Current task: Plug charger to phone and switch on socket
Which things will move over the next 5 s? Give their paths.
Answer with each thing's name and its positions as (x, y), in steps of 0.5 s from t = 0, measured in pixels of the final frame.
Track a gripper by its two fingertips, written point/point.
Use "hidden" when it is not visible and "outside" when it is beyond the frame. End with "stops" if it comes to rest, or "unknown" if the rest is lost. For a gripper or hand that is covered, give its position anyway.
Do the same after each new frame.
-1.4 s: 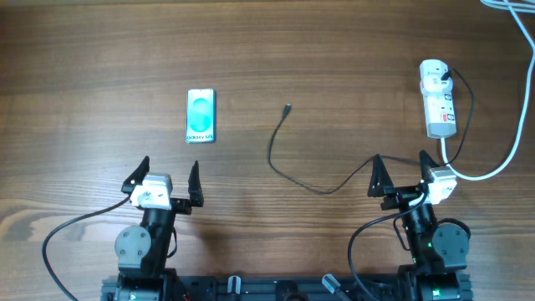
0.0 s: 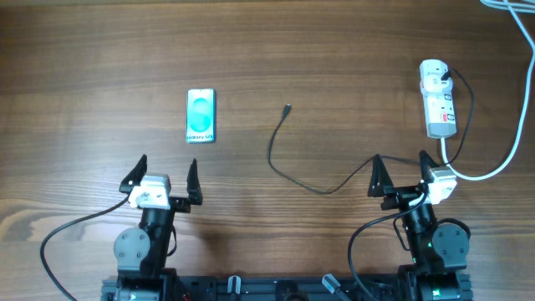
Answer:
robot's left gripper: (147, 155)/(193, 159) (146, 144)/(195, 153) (169, 89)/(211, 94) (180, 114)/(216, 111) (183, 115)/(220, 115) (185, 117)/(221, 116) (185, 119)/(219, 117) (188, 119)/(212, 117) (189, 118)/(211, 117) (186, 116)/(209, 114) (184, 111)/(208, 109)

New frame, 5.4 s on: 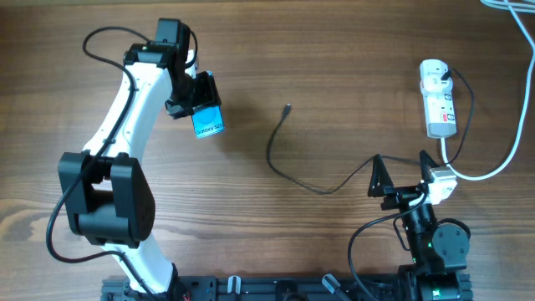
blue-screen Galaxy phone: (203, 105) (222, 109) (240, 111) (250, 108) (251, 108) (251, 108) (252, 108) (249, 110) (230, 117) (219, 123) (226, 125)
robot's left gripper: (194, 111)/(217, 104) (224, 120)/(241, 102) (242, 125)/(253, 100) (255, 122)/(263, 95) (256, 123)/(263, 95) (256, 123)/(263, 95) (256, 123)/(263, 95) (255, 124)/(262, 96) (232, 132)/(243, 108) (212, 134)/(227, 114) (220, 135)/(234, 114)
robot's right gripper: (378, 156)/(420, 152) (378, 156)/(420, 152) (378, 156)/(420, 152) (378, 156)/(420, 152) (377, 156)/(420, 152) (377, 156)/(420, 152) (378, 156)/(420, 152) (377, 156)/(420, 152) (368, 158)/(403, 158) (344, 153)/(373, 149) (318, 122)/(329, 136)

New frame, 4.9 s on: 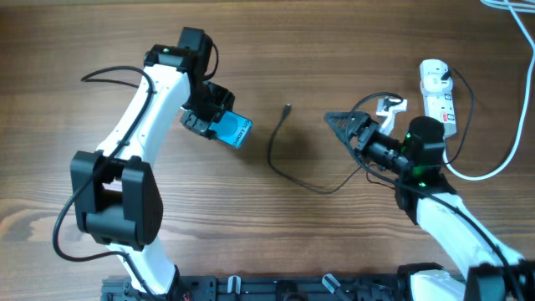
blue-screen Galaxy phone: (224, 125) (240, 126) (251, 127) (266, 133) (270, 135) (270, 135) (269, 135) (267, 133) (264, 133) (263, 132) (265, 127)
robot's left gripper: (216, 135)/(229, 114) (238, 137)/(251, 115) (240, 137)/(252, 115) (265, 145)/(278, 123) (269, 147)/(282, 126) (269, 147)/(282, 125) (268, 145)/(281, 123) (266, 144)/(279, 122) (265, 146)/(281, 117) (263, 151)/(283, 114) (233, 100)/(262, 76)
robot's right gripper: (327, 116)/(336, 130) (304, 134)/(325, 149) (280, 133)/(293, 136) (278, 130)/(286, 133) (274, 129)/(280, 131) (274, 132)/(276, 133) (274, 130)/(274, 131) (271, 129)/(272, 129) (269, 127)/(270, 127) (264, 128)/(264, 129) (271, 127)/(271, 128)

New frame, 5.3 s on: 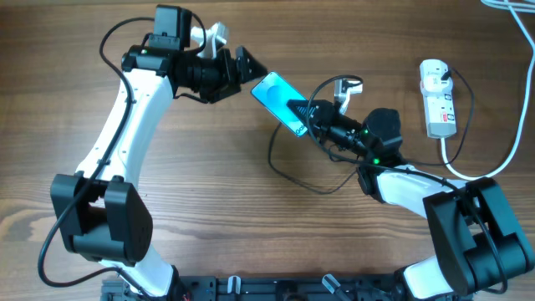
blue-screen Galaxy phone: (283, 104) (291, 87) (279, 85) (259, 81) (232, 73) (211, 68) stops
robot's left gripper: (241, 89)/(265, 74) (274, 83)/(286, 67) (291, 78)/(292, 76) (277, 76)/(278, 75) (232, 66)/(232, 65) (210, 61)/(210, 60) stops
robot's right gripper: (289, 104)/(289, 104) (294, 87)/(294, 89) (294, 85)/(294, 86) (294, 85)/(290, 103) (300, 103)/(313, 114) (278, 103)/(290, 107) (283, 110)/(291, 112) (281, 116)/(284, 116) (301, 116)/(301, 116) (306, 114)/(309, 115) (307, 116)/(311, 118)

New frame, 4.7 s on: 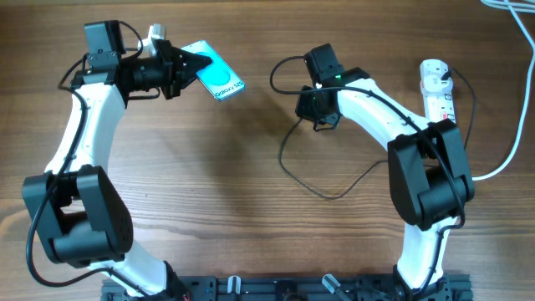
blue-screen Galaxy phone: (213, 70) (213, 70) (213, 70) (213, 71) (213, 71) (214, 72) (215, 73) (217, 74) (221, 76) stops
black charger cable: (376, 164) (375, 164) (376, 165) (376, 168) (377, 170) (378, 170) (376, 166) (369, 162) (357, 159) (353, 157) (353, 158)
robot's left gripper: (210, 64)/(210, 63) (210, 64)/(210, 63) (210, 64)/(210, 63) (210, 64)/(210, 63) (210, 65)/(211, 64) (210, 65)/(211, 64) (211, 65)/(211, 64) (215, 65)/(215, 64) (218, 65)/(218, 65) (224, 67)/(224, 66) (229, 68)/(229, 67)
robot's right gripper: (308, 114)/(310, 115) (304, 116)/(309, 117) (299, 108)/(305, 110) (294, 115)/(300, 116) (309, 123)/(309, 123) (307, 122)/(309, 122) (295, 108)/(296, 108) (268, 138)/(268, 138) (246, 135)/(246, 135) stops

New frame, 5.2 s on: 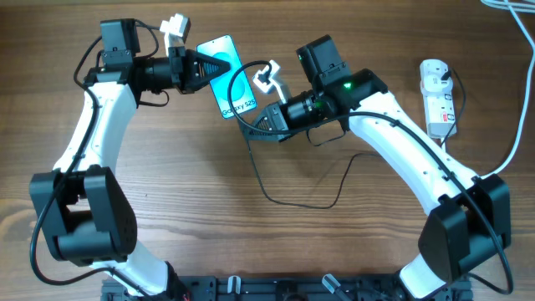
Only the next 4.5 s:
blue-screen Galaxy phone: (227, 77) (224, 76) (224, 77) (222, 77) (221, 76) (225, 83) (246, 120) (251, 122) (258, 122) (266, 124)
black charger cable: (353, 158) (353, 158) (353, 156) (353, 157) (353, 157) (356, 159) (359, 167) stops
robot's left gripper: (229, 68)/(229, 67) (226, 67)/(226, 67) (226, 67)/(226, 67) (223, 66)/(223, 66) (220, 63)/(220, 62) (231, 73)/(231, 73) (237, 109)/(237, 108) (251, 111)/(252, 111) (250, 114)/(253, 113) (240, 118)/(248, 114)
robot's right gripper: (246, 135)/(246, 135) (247, 135)/(247, 134) (246, 133)/(246, 133) (244, 128)/(244, 128) (239, 122)/(240, 122) (243, 128)/(252, 126) (266, 110)/(282, 109) (271, 117)/(289, 116) (263, 127)/(282, 125) (268, 129)/(286, 127)

